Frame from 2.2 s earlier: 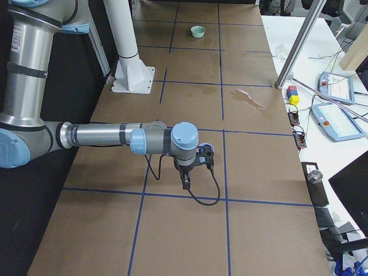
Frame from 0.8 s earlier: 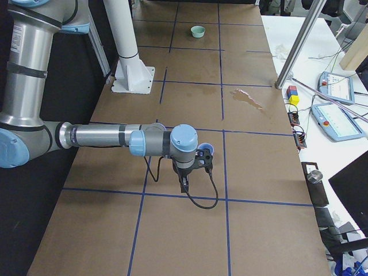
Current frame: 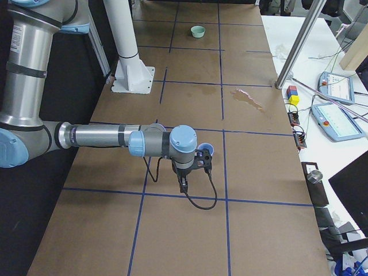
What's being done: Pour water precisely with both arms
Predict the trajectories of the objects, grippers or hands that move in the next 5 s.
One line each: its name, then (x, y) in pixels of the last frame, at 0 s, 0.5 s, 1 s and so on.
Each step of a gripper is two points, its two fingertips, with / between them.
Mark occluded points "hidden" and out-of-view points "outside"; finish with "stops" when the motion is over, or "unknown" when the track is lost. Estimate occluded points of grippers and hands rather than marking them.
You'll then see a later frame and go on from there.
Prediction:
pale green bowl: (198, 32) (198, 32) (198, 32) (198, 32) (200, 34) (202, 36) (201, 47) (200, 58) (199, 69) (198, 75) (199, 77)
robot's left gripper: outside/(201, 4) (201, 13)/(201, 18) (199, 23)/(199, 28) (198, 26)/(198, 30) (199, 30)/(199, 30) (202, 33)/(202, 33) (203, 43)/(203, 44) (201, 56)/(201, 56) (199, 67)/(199, 67) (199, 72)/(199, 73) (199, 74)/(199, 74)
robot's right gripper: (181, 169)/(183, 188) (181, 167)/(184, 187) (182, 166)/(186, 185) (182, 165)/(186, 184) (183, 165)/(186, 184) (183, 165)/(186, 184) stops

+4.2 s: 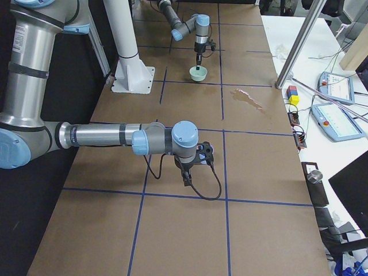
robot's left gripper: (199, 70)/(199, 70) (199, 74)/(199, 74) (199, 74)/(199, 74) (199, 73)/(199, 75) (201, 60)/(202, 64) (204, 45)/(205, 48) (206, 34)/(208, 38) (205, 24)/(206, 29) (205, 20)/(206, 25) stops
robot's right gripper: (183, 163)/(186, 182) (183, 163)/(187, 182) (183, 162)/(187, 181) (183, 160)/(188, 179) (186, 153)/(191, 172) (186, 143)/(191, 160) (186, 140)/(189, 156) (187, 141)/(188, 155) (184, 142)/(185, 156) (187, 144)/(187, 158) (189, 148)/(189, 163)

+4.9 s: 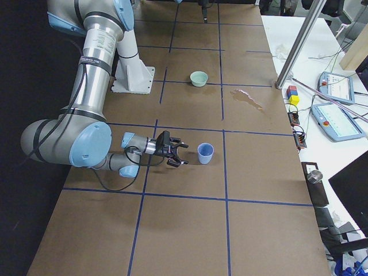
blue cup: (205, 154) (205, 154) (205, 154) (205, 154) (205, 154) (205, 154) (206, 154) (208, 144) (211, 126) (211, 110) (207, 96)
robot's right gripper: (189, 148)/(189, 163) (194, 147)/(194, 162) (199, 147)/(199, 161) (203, 148)/(203, 162) (205, 147)/(205, 160) (206, 148)/(207, 161) (208, 148)/(208, 162) (212, 142)/(213, 153) (215, 122)/(218, 132) (212, 104)/(216, 112) (209, 86)/(213, 92)

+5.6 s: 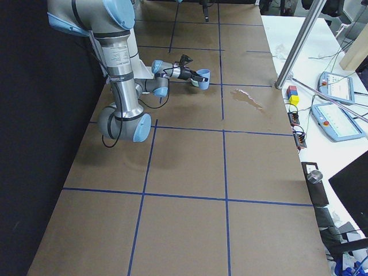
blue cup: (203, 79) (203, 77) (203, 75) (203, 75) (203, 75) (203, 74) (203, 74) (203, 73) stops
robot's right gripper: (204, 77)/(208, 80) (204, 76)/(208, 75) (204, 76)/(208, 73) (203, 78)/(207, 73) (203, 78)/(208, 71) stops

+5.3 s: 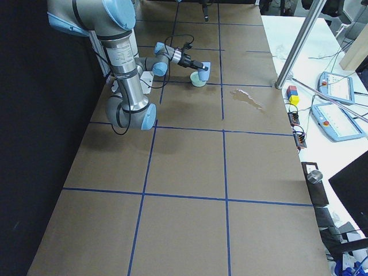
blue cup: (204, 71) (205, 84) (206, 97) (204, 114) (202, 132) (199, 150) (198, 152) (197, 153) stops
robot's right gripper: (204, 71)/(208, 70) (206, 72)/(209, 78) (208, 93)/(210, 100) (207, 115)/(207, 125) (204, 134)/(204, 146) (203, 147)/(202, 159) (202, 150)/(201, 162) (200, 150)/(200, 162) (199, 149)/(199, 161) (199, 147)/(199, 161) (199, 139)/(200, 153)

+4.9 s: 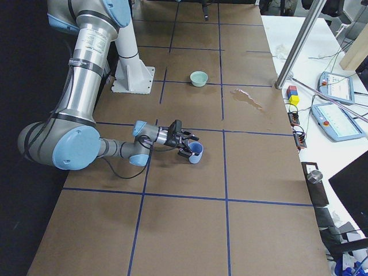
pale green bowl: (199, 79) (199, 79) (199, 79) (199, 79) (199, 79) (199, 79) (199, 79) (199, 79) (199, 77) (200, 73) (201, 70)
robot's left gripper: (207, 16)/(207, 21) (207, 18)/(208, 22) (205, 28)/(207, 32) (199, 45)/(201, 50) (200, 57)/(202, 63) (197, 65)/(199, 69) (198, 69)/(200, 74) (198, 72)/(199, 76) (197, 75)/(197, 76) (198, 74)/(198, 75) (200, 66)/(200, 67)
robot's right gripper: (199, 141)/(200, 155) (199, 134)/(200, 147) (207, 129)/(209, 143) (222, 130)/(225, 145) (221, 140)/(226, 155) (210, 150)/(218, 166) (200, 150)/(207, 168) (196, 150)/(205, 168) stops

